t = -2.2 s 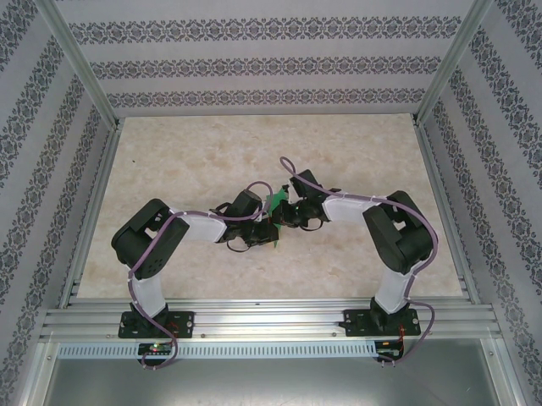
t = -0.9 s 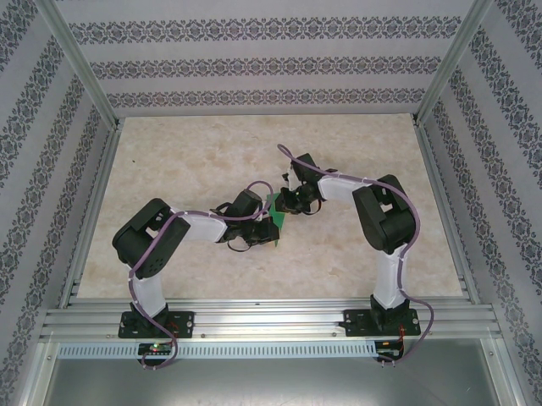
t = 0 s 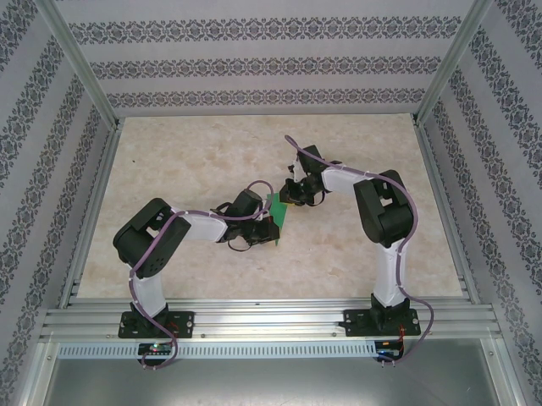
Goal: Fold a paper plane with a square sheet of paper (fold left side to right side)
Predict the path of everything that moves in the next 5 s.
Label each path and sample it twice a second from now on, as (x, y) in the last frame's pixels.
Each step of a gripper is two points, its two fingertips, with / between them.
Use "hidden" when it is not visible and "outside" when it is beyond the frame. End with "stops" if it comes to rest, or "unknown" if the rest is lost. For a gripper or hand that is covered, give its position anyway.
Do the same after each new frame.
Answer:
robot's left gripper: (278, 238)/(279, 238) (278, 238)/(279, 238) (278, 238)/(279, 238) (278, 238)/(279, 237) (278, 238)/(279, 237) (278, 238)/(279, 237) (278, 242)/(278, 242) (275, 251)/(276, 251) (260, 248)/(262, 247) (224, 220)/(233, 216) (195, 217)/(218, 205)
robot's right gripper: (281, 201)/(284, 202) (282, 199)/(286, 200) (280, 194)/(288, 197) (276, 188)/(289, 195) (297, 184)/(308, 190) (279, 204)/(285, 207) (275, 206)/(280, 209) (273, 208)/(279, 210) (274, 204)/(281, 207) (283, 195)/(296, 197) (256, 216)/(269, 213)

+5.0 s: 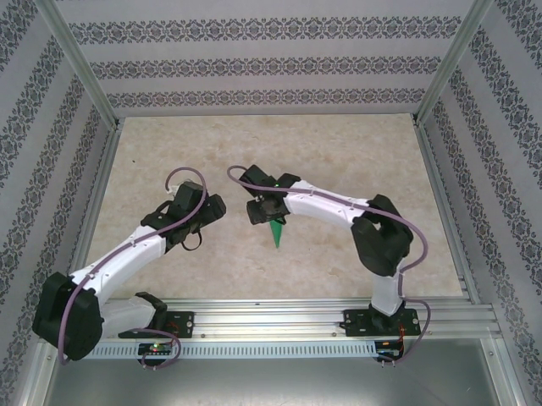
green paper plane: (276, 212) (276, 212) (276, 212) (282, 212) (291, 196) (301, 175) (302, 179) stops
robot's right gripper: (256, 216)/(269, 213) (267, 227)/(278, 222) (272, 227)/(280, 223) (280, 224)/(284, 222) (288, 217)/(289, 217) (301, 182)/(301, 182) (300, 188)/(303, 188) (300, 190)/(304, 190) (303, 191)/(308, 190) (303, 191)/(309, 190) (301, 182)/(312, 182)

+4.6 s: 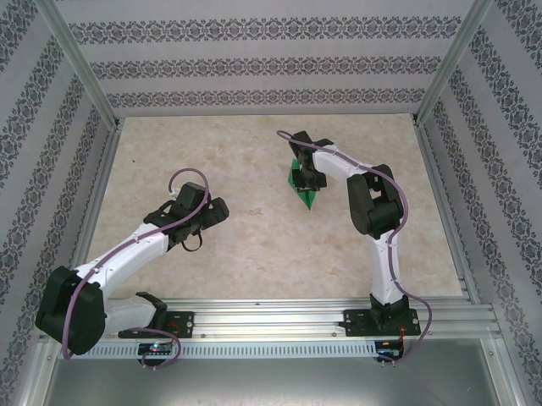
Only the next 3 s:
robot's left gripper: (194, 223)/(220, 210) (195, 219)/(222, 206) (180, 200)/(209, 189) (151, 187)/(184, 180) (146, 196)/(178, 192) (152, 192)/(183, 191) (157, 187)/(187, 187)
robot's right gripper: (303, 190)/(309, 190) (302, 178)/(313, 178) (332, 176)/(356, 177) (365, 192)/(396, 198) (358, 179)/(388, 183) stops

